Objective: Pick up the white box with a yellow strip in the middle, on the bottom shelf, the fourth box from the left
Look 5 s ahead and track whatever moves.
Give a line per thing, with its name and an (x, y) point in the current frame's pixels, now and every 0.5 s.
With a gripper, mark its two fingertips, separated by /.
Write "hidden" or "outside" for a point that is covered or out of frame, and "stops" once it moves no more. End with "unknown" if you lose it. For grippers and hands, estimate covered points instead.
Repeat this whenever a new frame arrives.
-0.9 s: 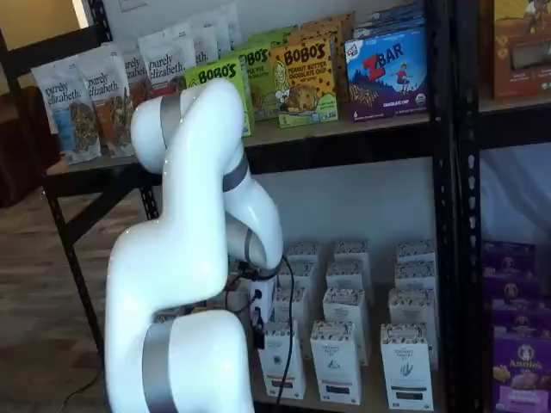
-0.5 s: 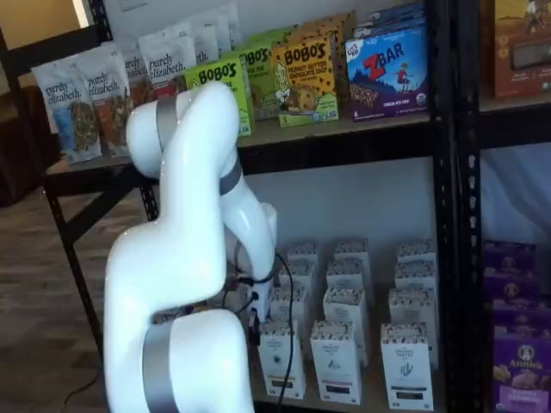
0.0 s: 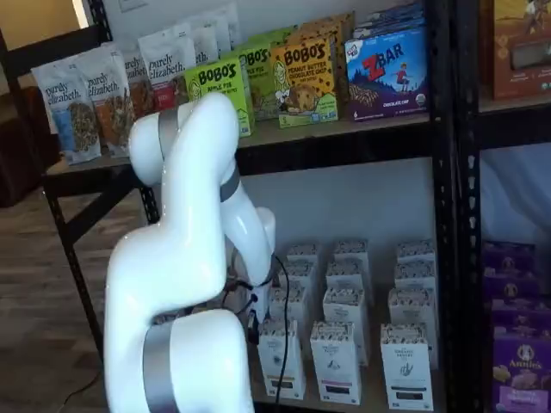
gripper: (253, 334)/(262, 305) (261, 330)/(269, 302) (267, 332)/(274, 304) (271, 335)/(279, 308) (273, 339)/(280, 313) (276, 341)/(283, 316) (275, 343)/(282, 318) (276, 343)/(282, 320) (276, 342)/(282, 322) stops

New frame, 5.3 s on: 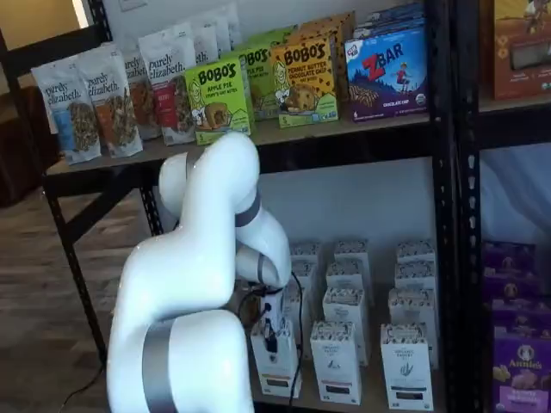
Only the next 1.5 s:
white box with yellow strip: (276, 358) (272, 362) (268, 363) (263, 363)
gripper: (272, 339)/(276, 325) (266, 345)/(271, 330) (260, 347)/(265, 331) (256, 342)/(262, 326)

